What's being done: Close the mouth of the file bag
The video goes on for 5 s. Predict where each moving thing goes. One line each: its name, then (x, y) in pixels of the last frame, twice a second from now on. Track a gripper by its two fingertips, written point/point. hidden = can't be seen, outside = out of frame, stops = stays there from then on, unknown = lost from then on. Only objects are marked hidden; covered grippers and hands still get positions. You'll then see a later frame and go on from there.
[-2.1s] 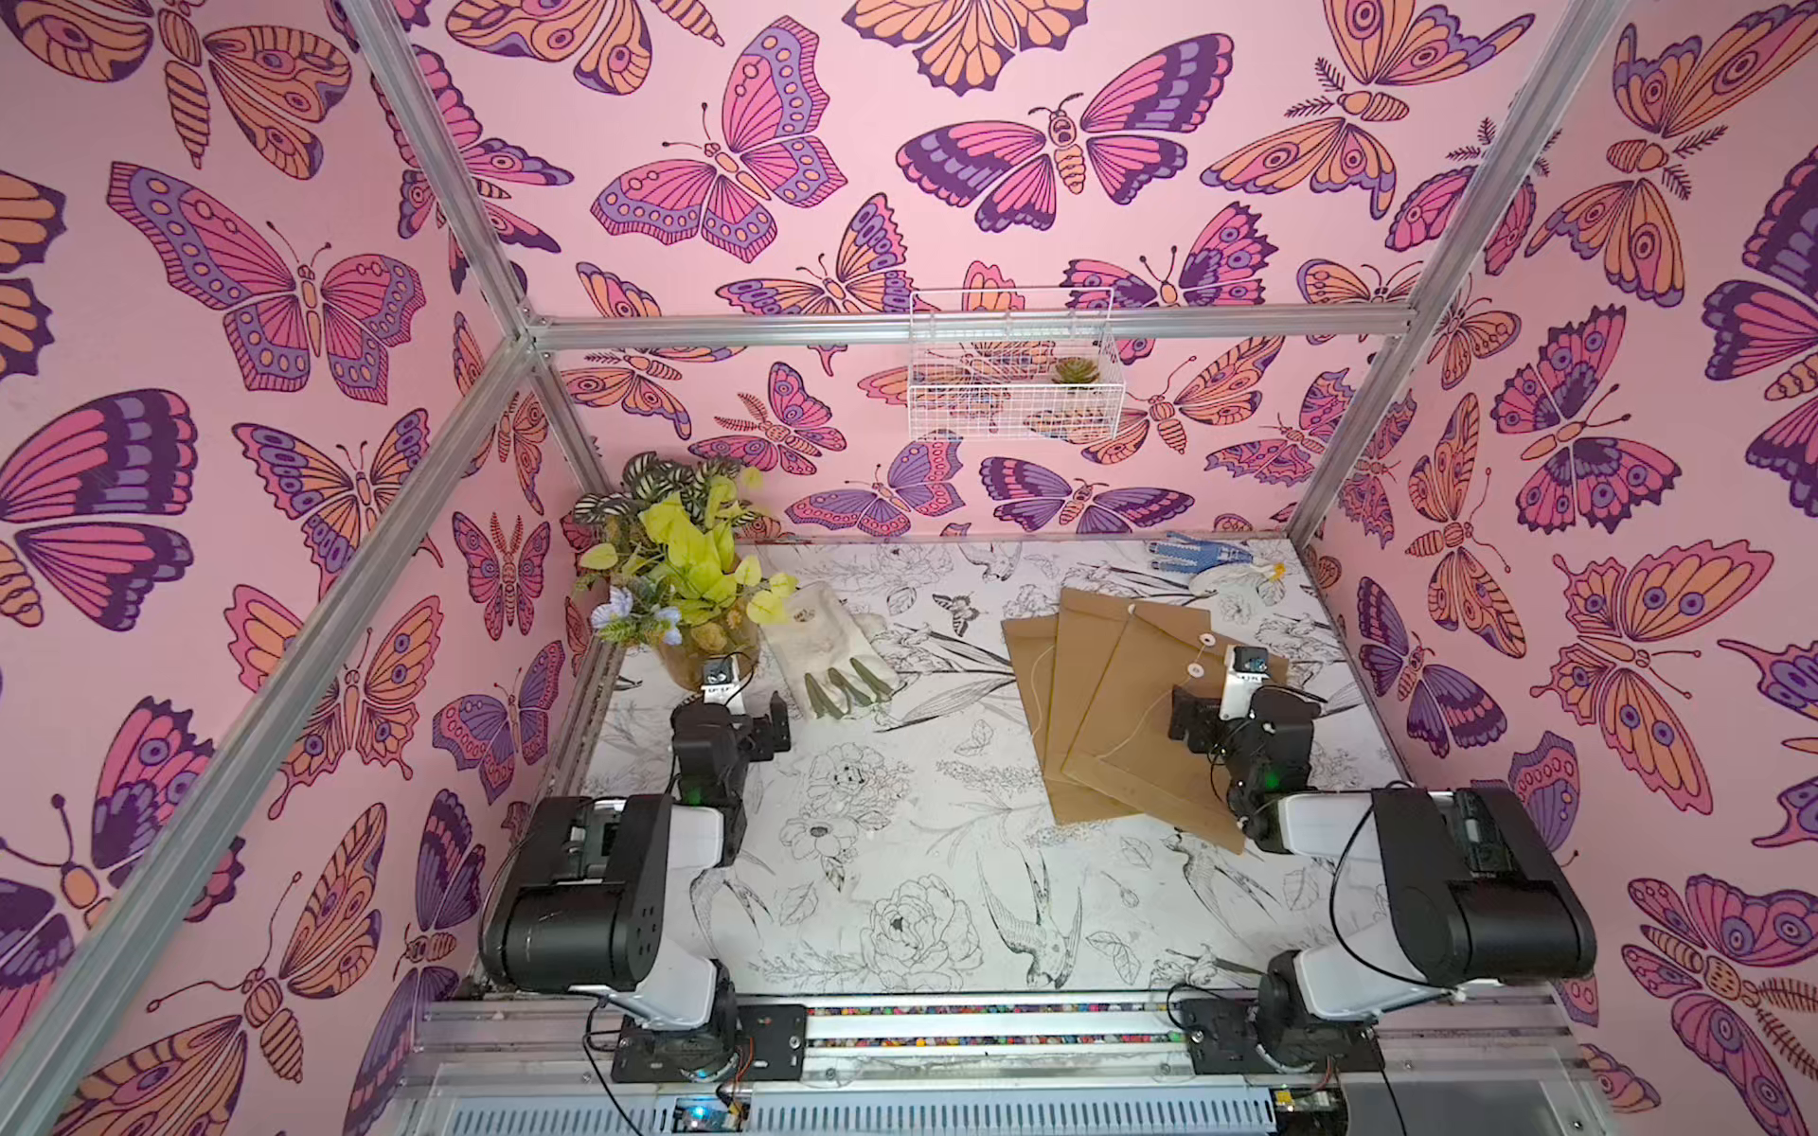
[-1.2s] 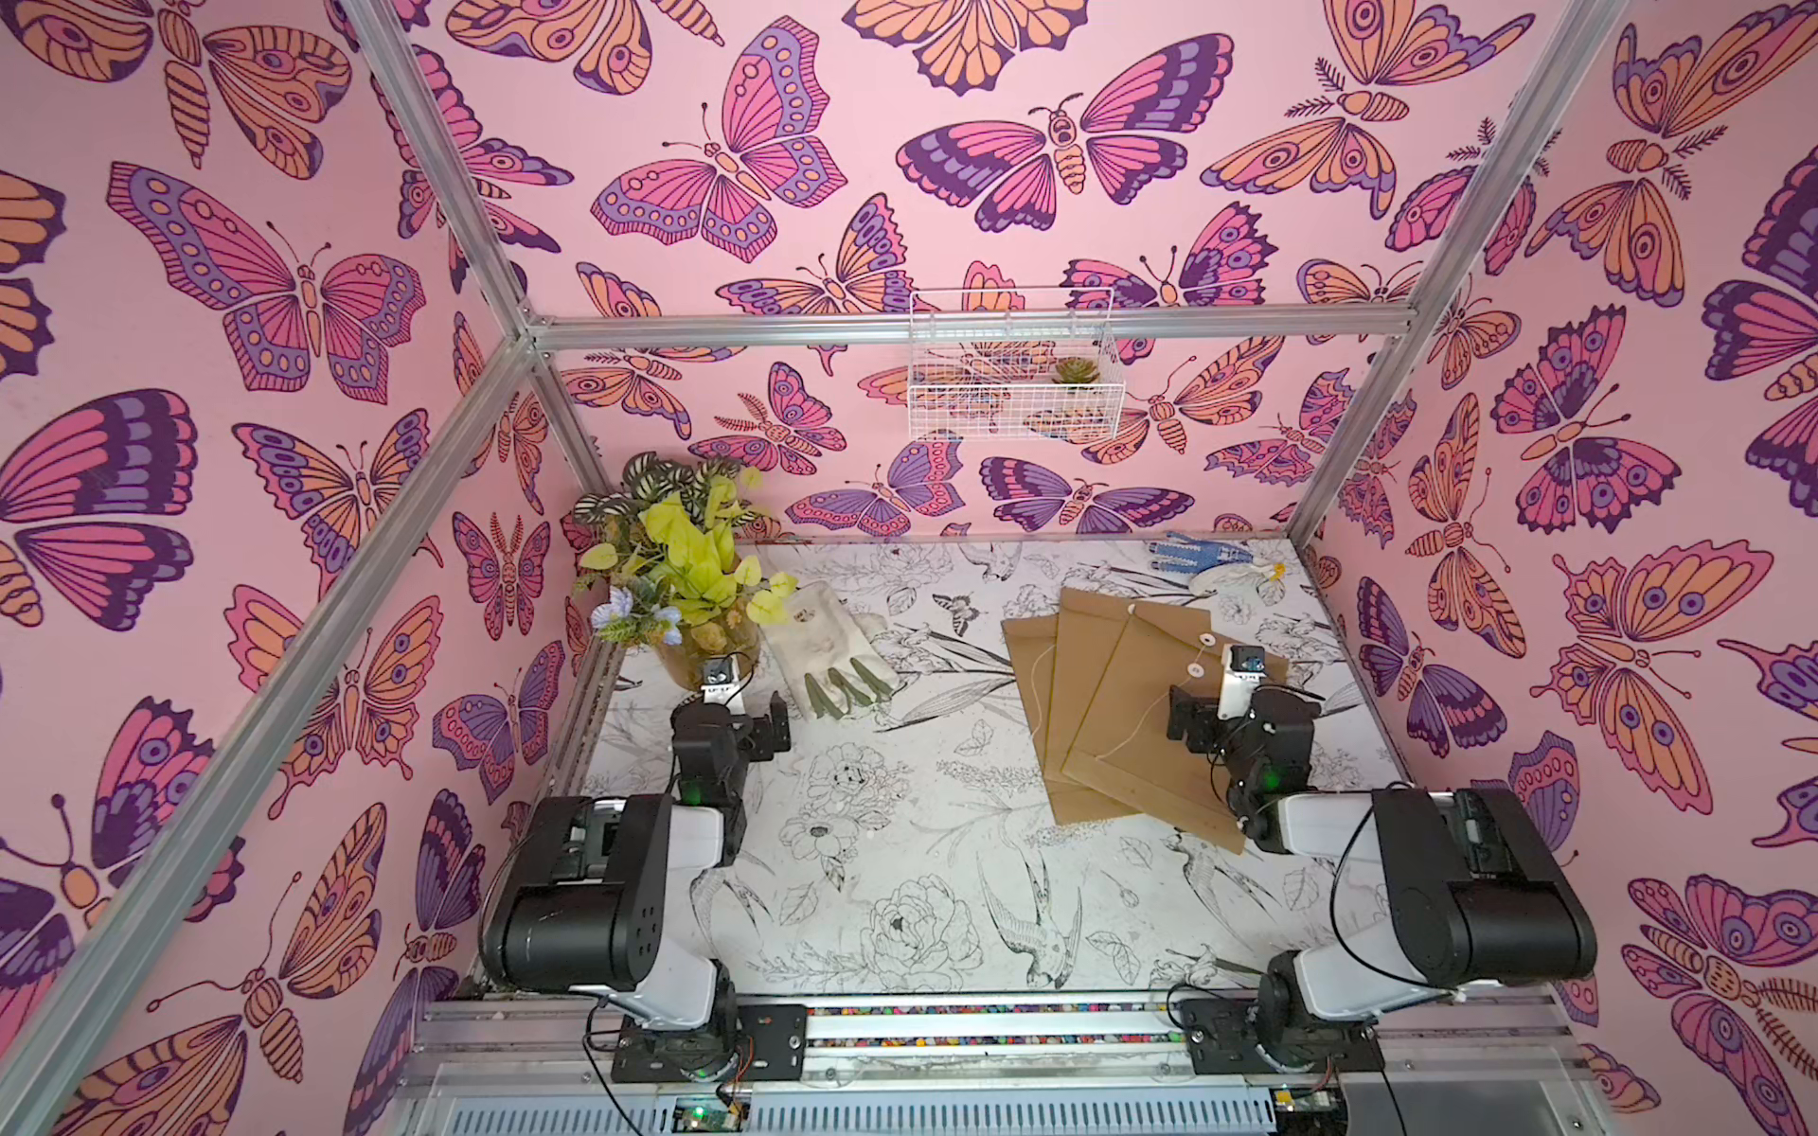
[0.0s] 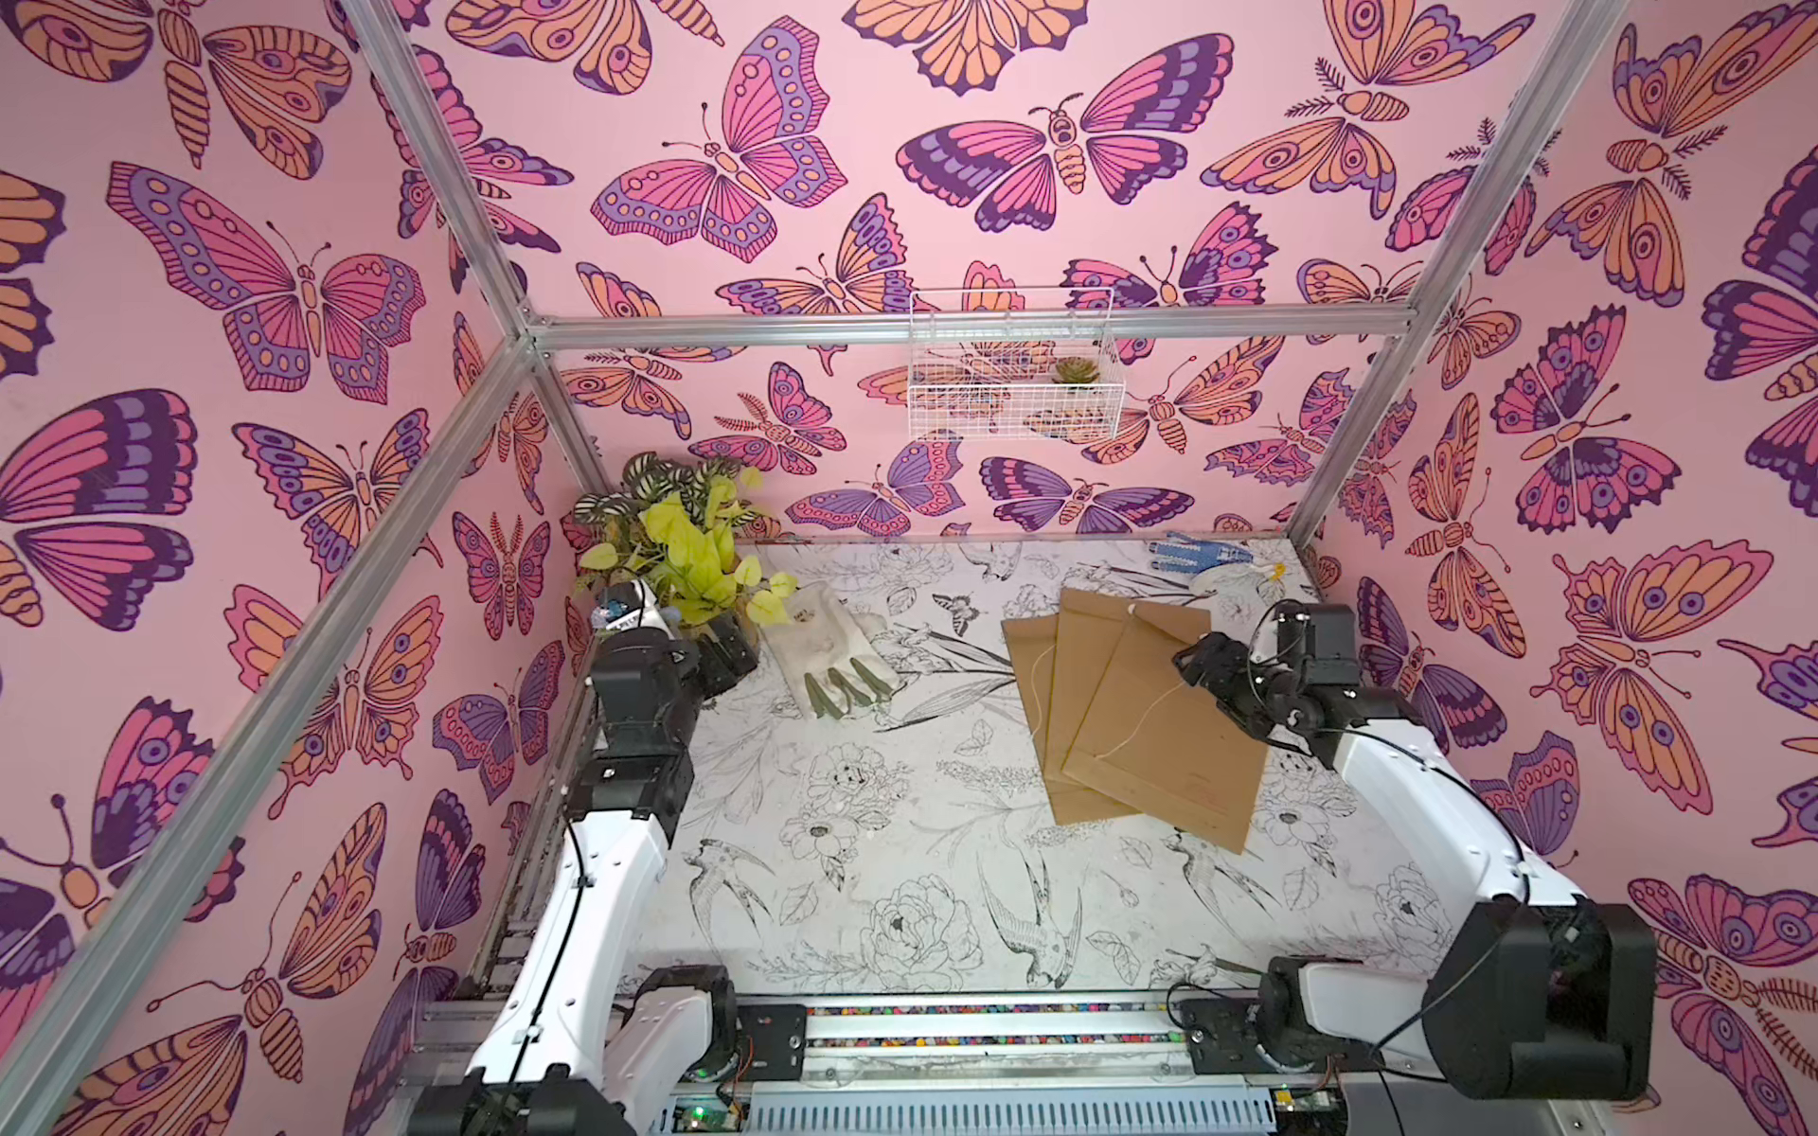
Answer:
brown string-tie file bag: (1179, 727) (1179, 727) (1179, 727) (1178, 726) (1177, 725) (1169, 714) (1164, 716) (1162, 716) (1155, 703) (1157, 695) (1154, 666)
robot's left gripper: (662, 647)/(731, 614) (797, 663)/(857, 647) (898, 660)/(956, 658) (1046, 646)/(1104, 658) (1067, 698)/(1120, 708) (1076, 705)/(1125, 715) (1072, 706)/(1120, 716) (1077, 698)/(1124, 706) (1074, 696)/(1119, 703) (1074, 697)/(1118, 704) (1024, 642)/(1081, 647)
robot's right gripper: (1176, 659)/(1216, 695) (1083, 677)/(1127, 697) (1079, 728)/(1121, 747) (1272, 745)/(1316, 797) (1244, 735)/(1276, 776) (1238, 689)/(1259, 721) (1232, 723)/(1255, 757) (1226, 725)/(1241, 746) (1203, 688)/(1219, 709) (1205, 708)/(1206, 709) (1199, 649)/(1199, 650)

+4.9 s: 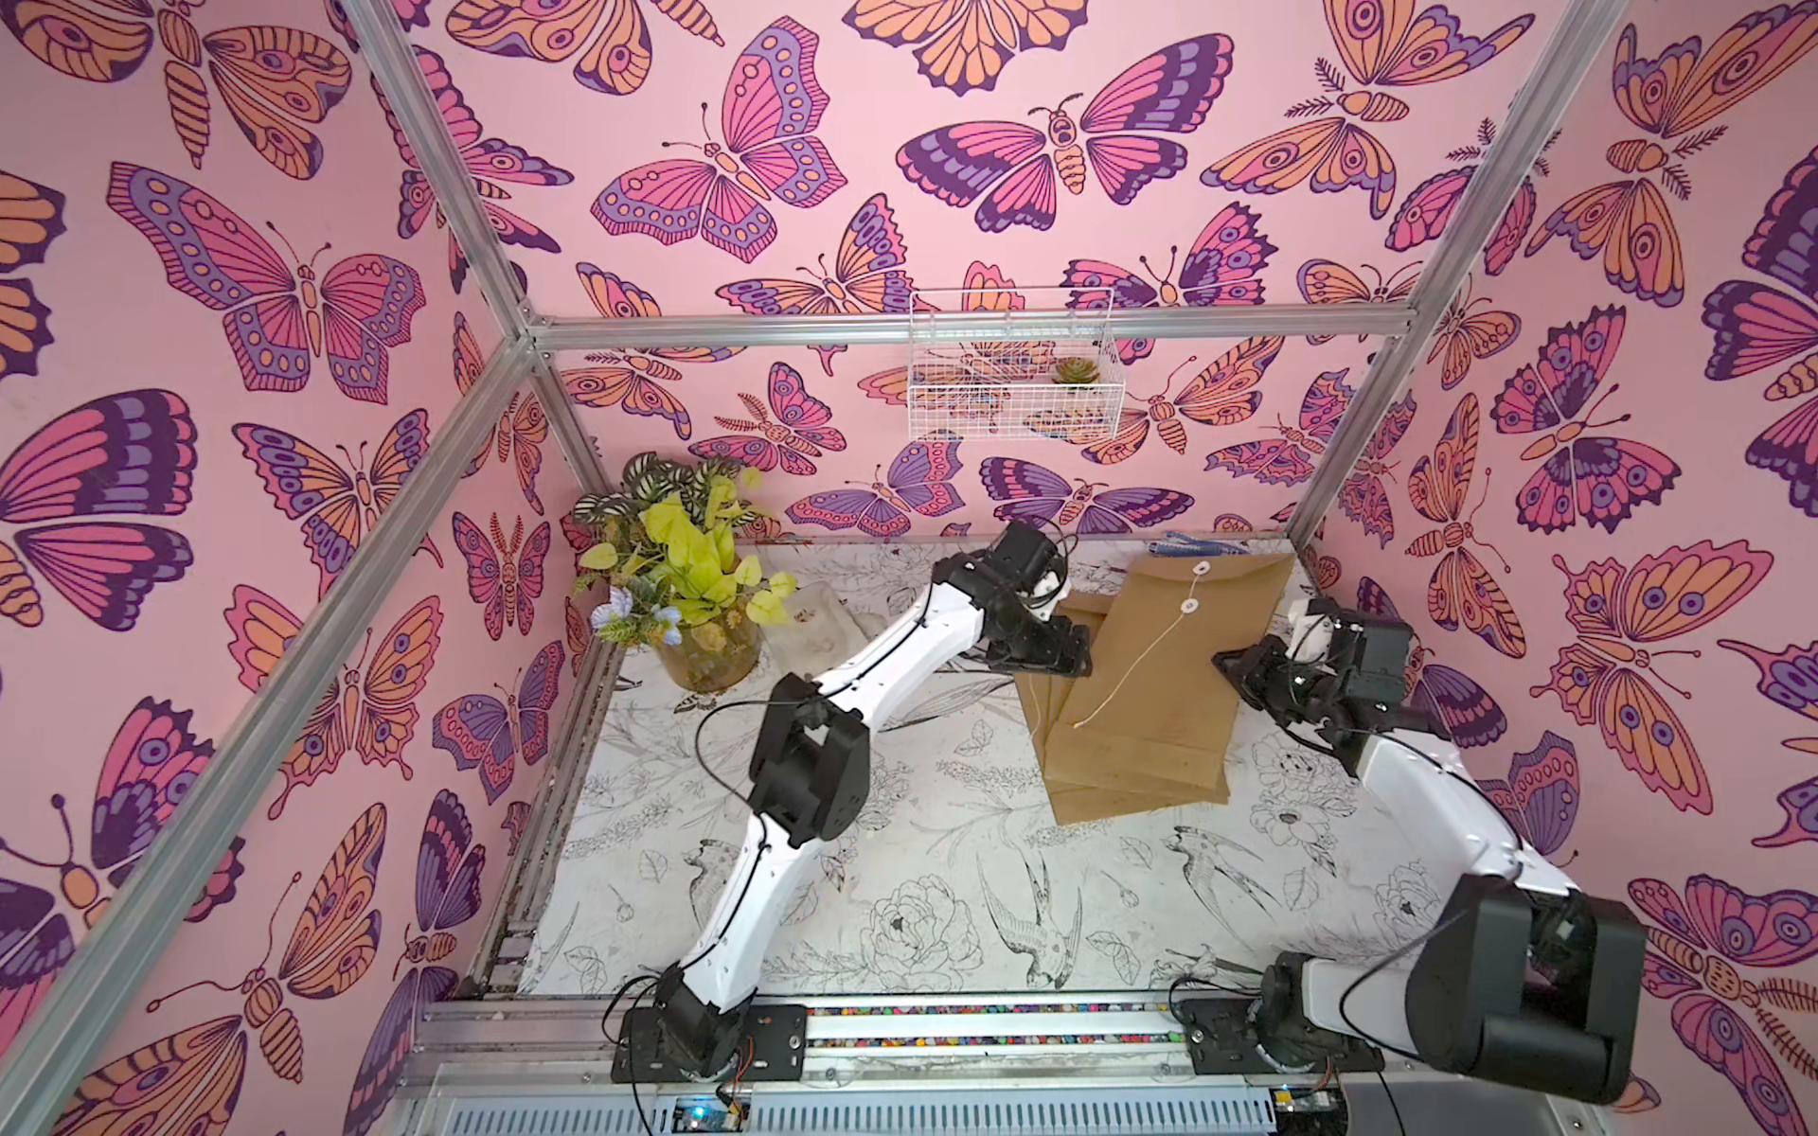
brown string-tie file bag: (1170, 670) (1088, 650) (1045, 621) (1016, 601) (1009, 599) (996, 605) (976, 589) (974, 571) (974, 562) stops
robot's left gripper: (1040, 667)/(1093, 672) (890, 612)/(958, 608) (882, 577)/(918, 564) (927, 537)/(933, 532) (932, 534)/(934, 533) (920, 554)/(921, 554) (913, 557)/(913, 558) (928, 550)/(929, 551) stops
robot's right gripper: (1215, 658)/(1216, 659) (1134, 639)/(1135, 639) (1088, 618)/(1088, 618) (1086, 606)/(1086, 606) (1082, 603)/(1082, 603) (1088, 610)/(1097, 617) (980, 671)/(1000, 671) (926, 675)/(945, 672) (932, 660)/(940, 659) stops

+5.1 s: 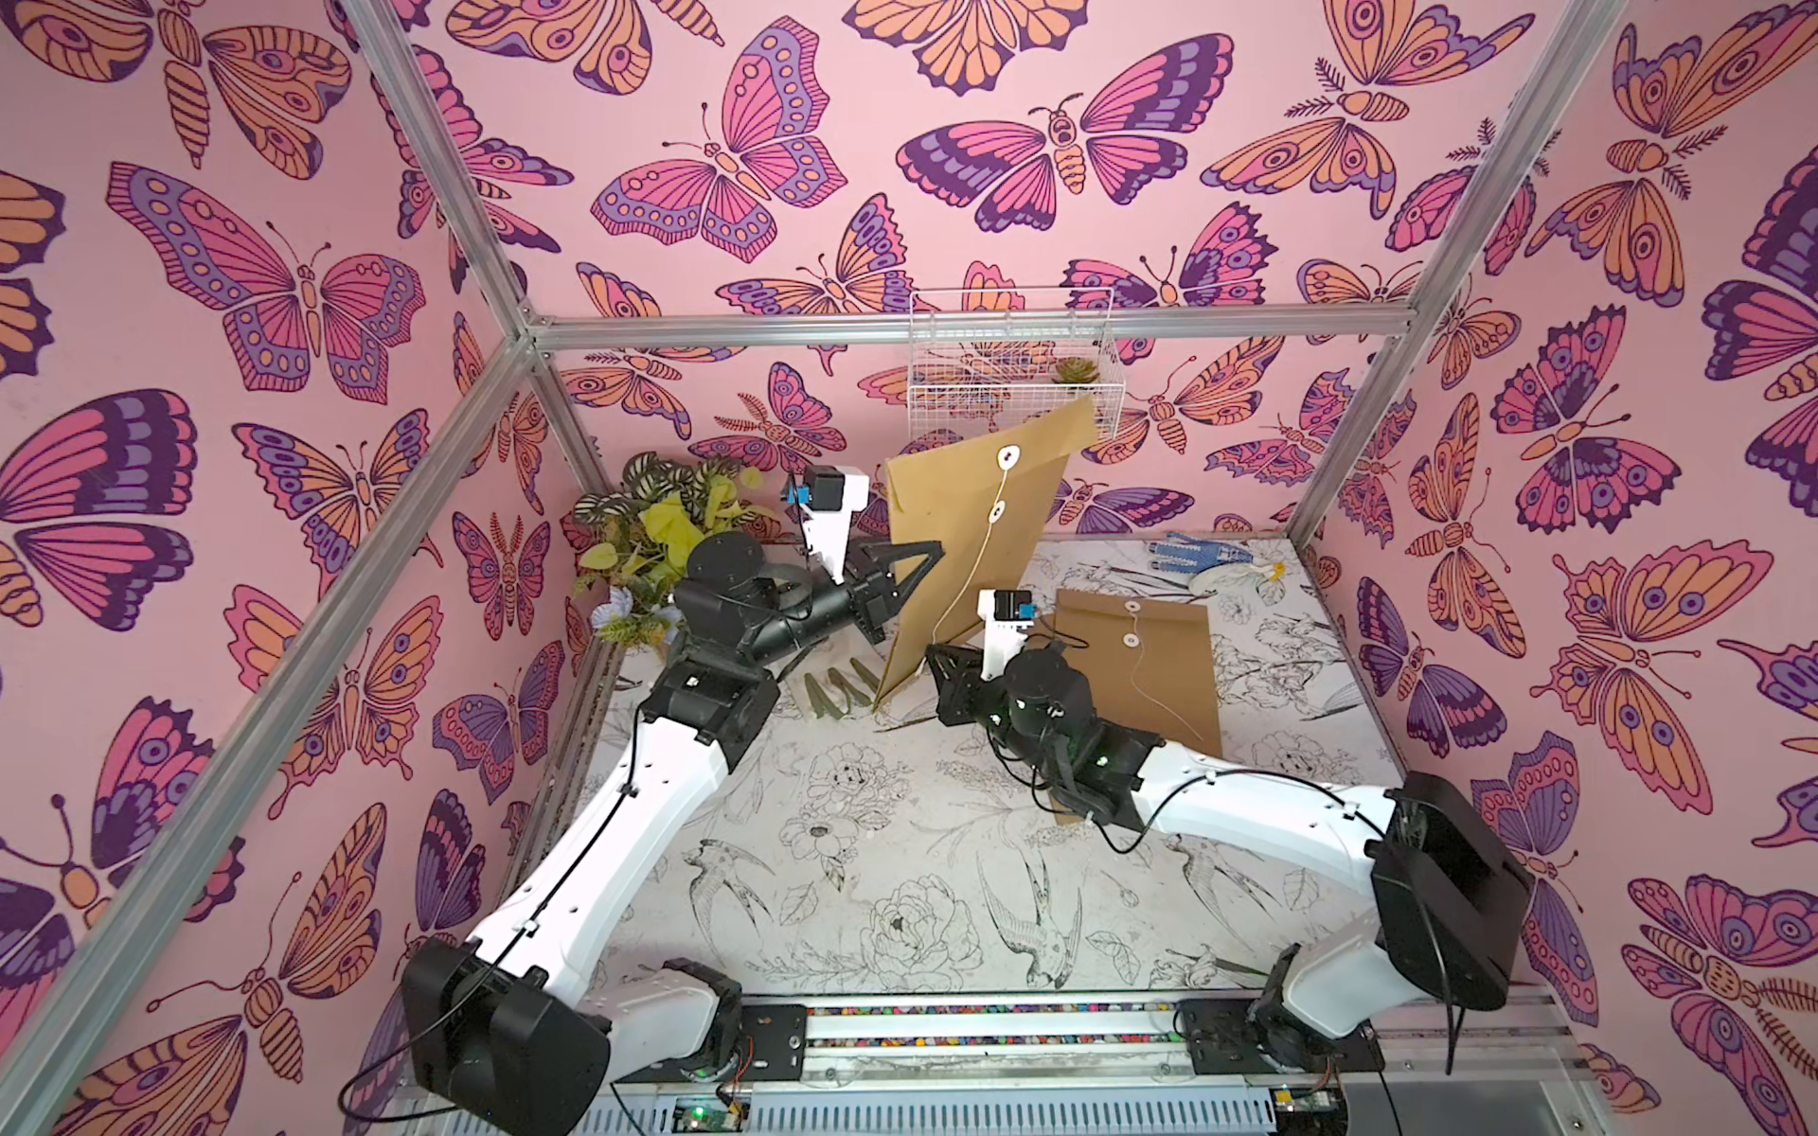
brown string-tie file bag: (977, 548) (977, 545) (980, 545) (977, 556) (988, 585) (991, 596) (979, 592) (960, 599) (952, 621) (954, 655) (955, 677)
robot's left gripper: (939, 545)/(940, 546) (944, 544)/(944, 545) (944, 544)/(945, 544) (935, 538)/(936, 539) (940, 559)/(941, 559) (946, 568)/(947, 568) (947, 575)/(948, 576) (923, 565)/(923, 566) (906, 575)/(906, 575) (907, 599)/(907, 599) (907, 626)/(907, 626)
robot's right gripper: (927, 650)/(935, 649) (920, 648)/(933, 647) (923, 646)/(933, 645) (932, 657)/(933, 657) (852, 723)/(852, 723) (879, 726)/(880, 725) (934, 707)/(934, 706) (990, 682)/(990, 682) (1050, 657)/(1050, 657) (1083, 595)/(1083, 595) (1114, 549)/(1115, 549)

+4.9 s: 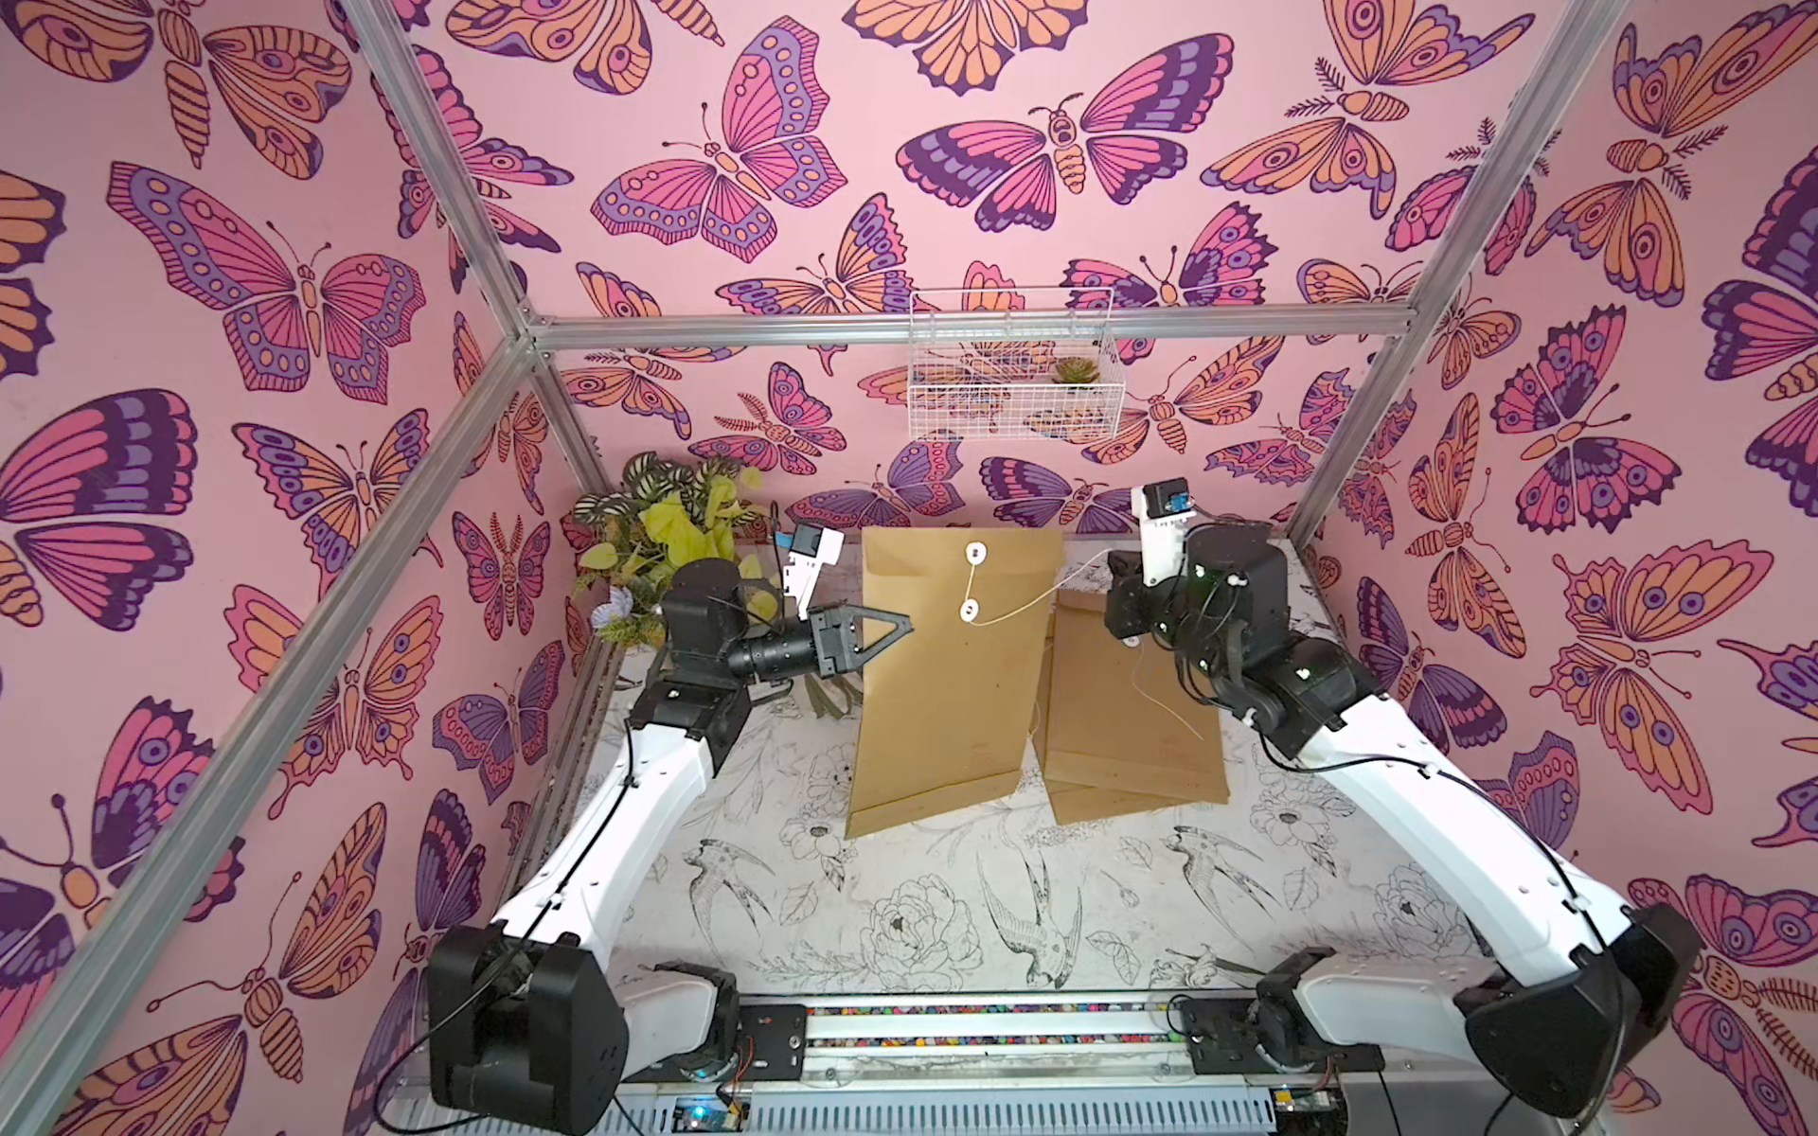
brown string-tie file bag: (952, 673) (968, 692) (974, 698) (977, 707) (973, 712) (961, 709) (955, 700) (949, 686) stops
robot's left gripper: (907, 622)/(908, 622) (921, 638)/(922, 638) (928, 649)/(928, 649) (937, 658)/(938, 658) (939, 660)/(940, 660) (928, 651)/(929, 651) (927, 646)/(928, 646) (927, 632)/(928, 632) stops
robot's right gripper: (1111, 558)/(1112, 557) (1098, 520)/(1099, 520) (1081, 483)/(1082, 483) (1025, 480)/(1025, 480) (967, 494)/(968, 494) (950, 537)/(951, 537) (937, 618)/(937, 618) (973, 643)/(974, 643) (983, 634)/(983, 634) (989, 637)/(989, 637) (1013, 633)/(1013, 633)

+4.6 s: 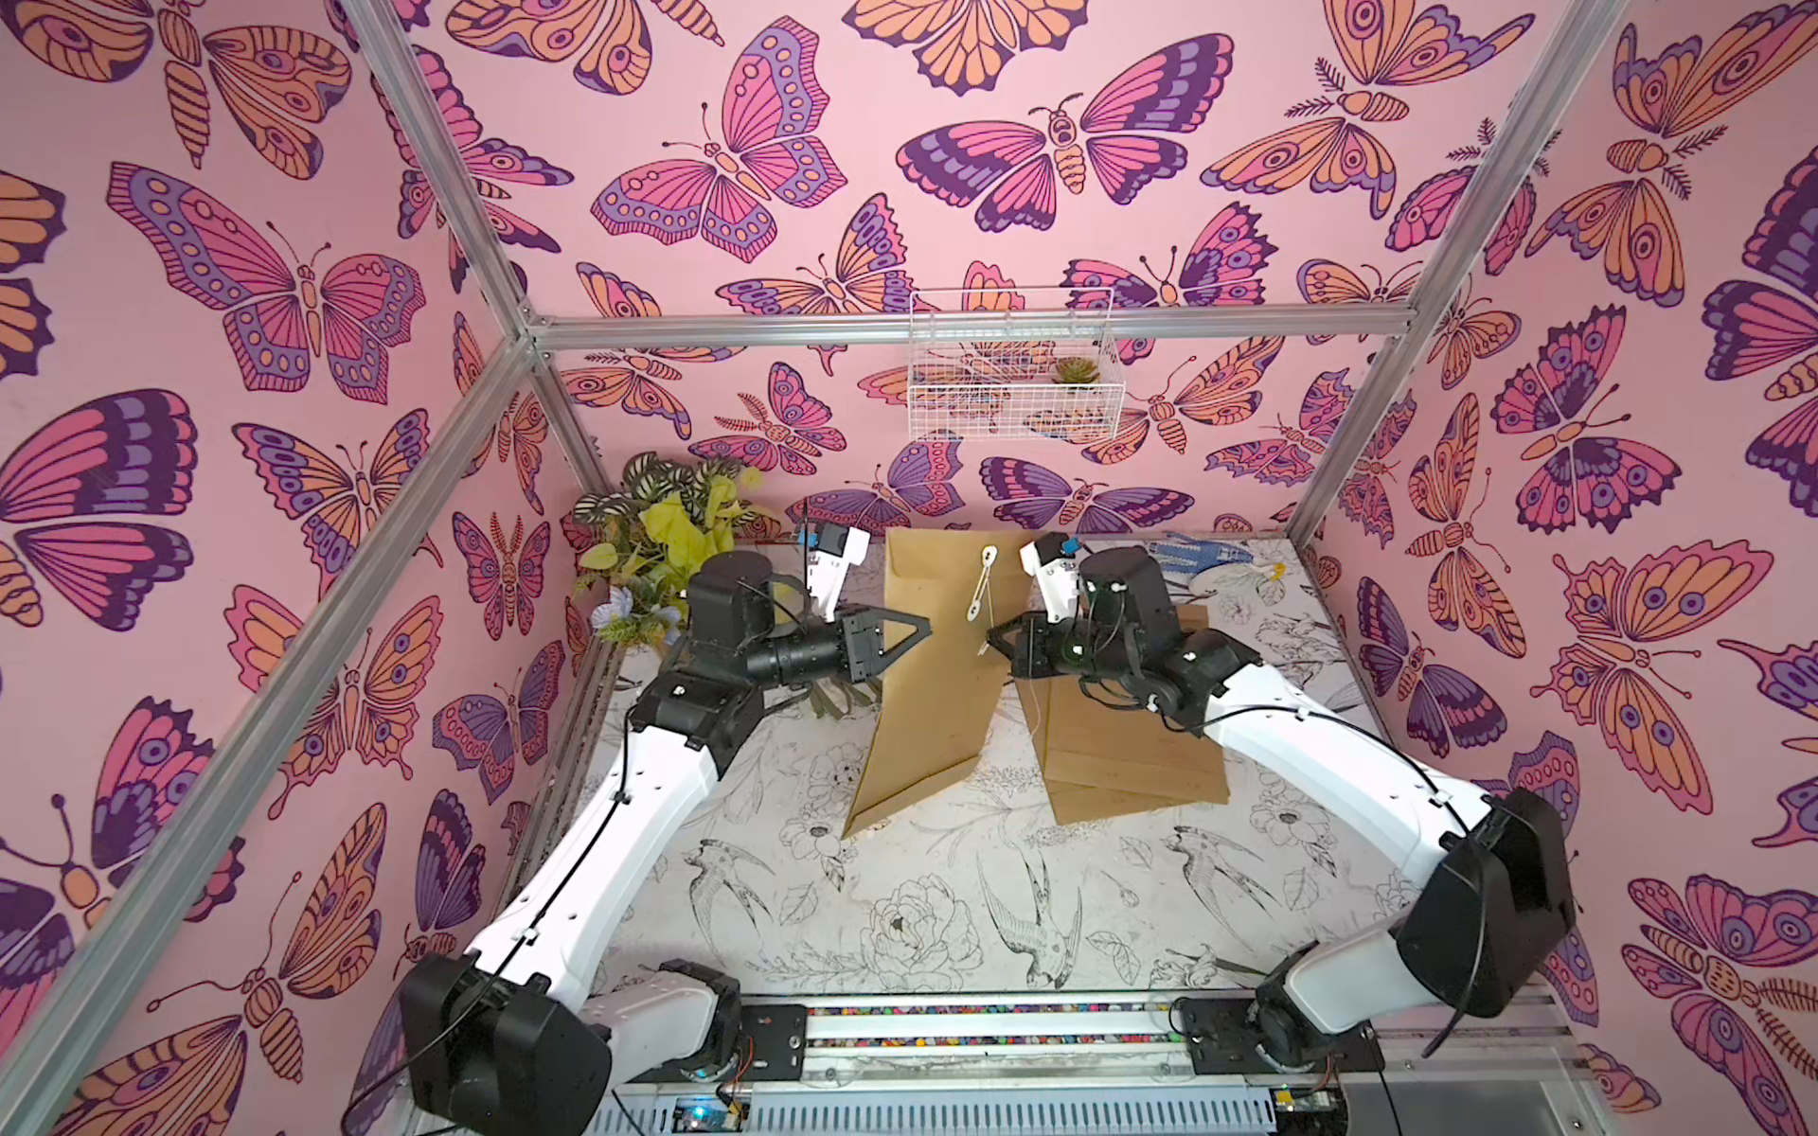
brown string-tie file bag: (943, 673) (948, 678) (953, 683) (957, 687) (961, 693) (964, 705) (965, 709) (962, 716) (959, 714) stops
robot's left gripper: (928, 625)/(928, 625) (925, 631)/(926, 631) (927, 639)/(928, 639) (925, 639)/(925, 639) (924, 645)/(924, 645) (928, 651)/(929, 651) (931, 658)/(932, 659) (934, 666)/(935, 666) (930, 664)/(930, 664) (926, 655)/(927, 655) (926, 650)/(927, 650)
robot's right gripper: (989, 636)/(990, 636) (1028, 621)/(1028, 621) (1067, 574)/(1068, 574) (1063, 600)/(1064, 600) (1075, 576)/(1076, 576) (1061, 563)/(1061, 562) (1038, 521)/(1039, 521) (978, 543)/(979, 543) (956, 623)/(957, 622) (1004, 632)/(1005, 631) (1009, 650)/(1009, 649)

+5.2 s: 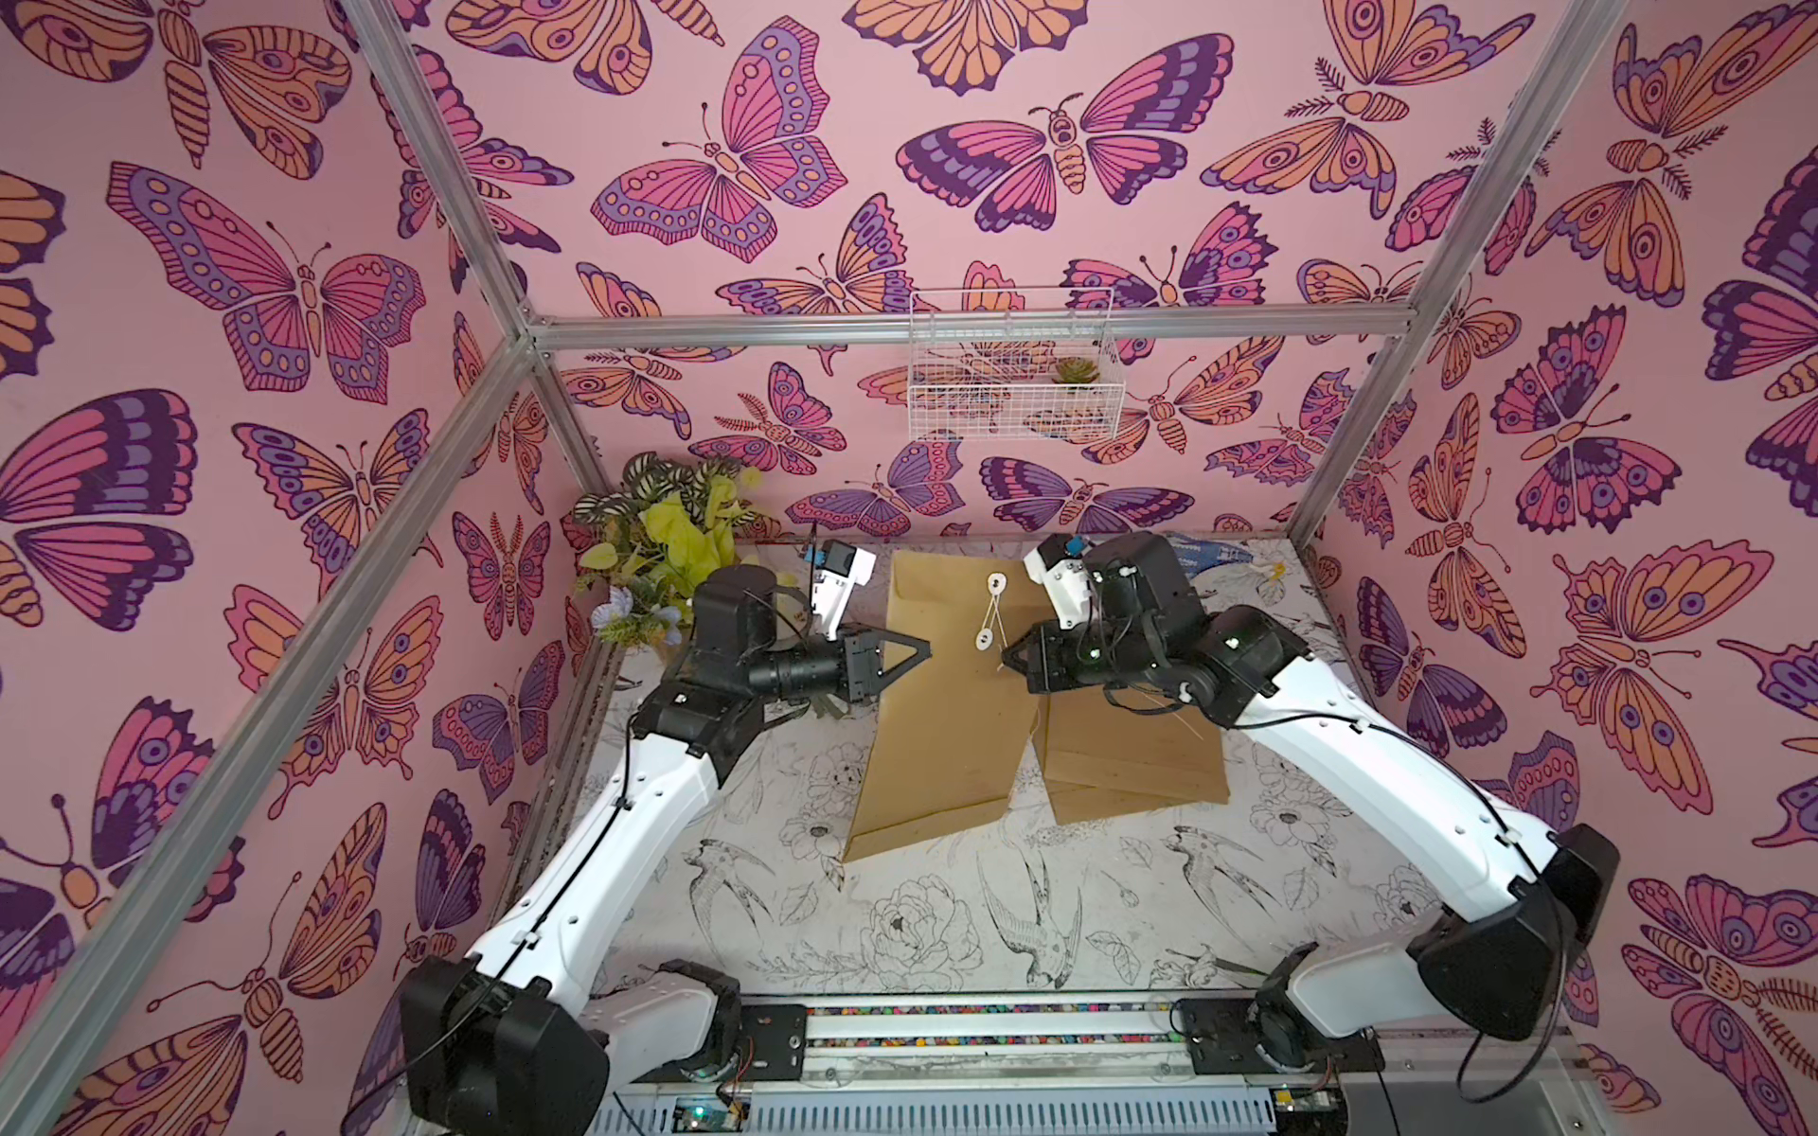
brown string-tie file bag: (957, 699) (957, 699) (957, 699) (957, 708) (955, 715) (960, 719) (960, 719) (960, 719) (957, 724) (946, 701) (980, 656)
robot's left gripper: (926, 647)/(927, 647) (927, 648)/(928, 648) (928, 648)/(929, 649) (936, 658)/(937, 658) (935, 668)/(936, 668) (940, 676)/(941, 676) (945, 676)/(946, 677) (943, 674)/(944, 674) (943, 675)/(944, 675) (925, 655)/(926, 656) (935, 609)/(936, 610)
robot's right gripper: (1004, 657)/(1005, 657) (1025, 635)/(1026, 635) (1042, 620)/(1043, 620) (1043, 593)/(1043, 593) (1051, 600)/(1051, 600) (1024, 607)/(1024, 607) (989, 618)/(990, 618) (991, 647)/(991, 648) (997, 653)/(1000, 654) (1019, 673)/(1041, 678) (1044, 660)/(1073, 662)

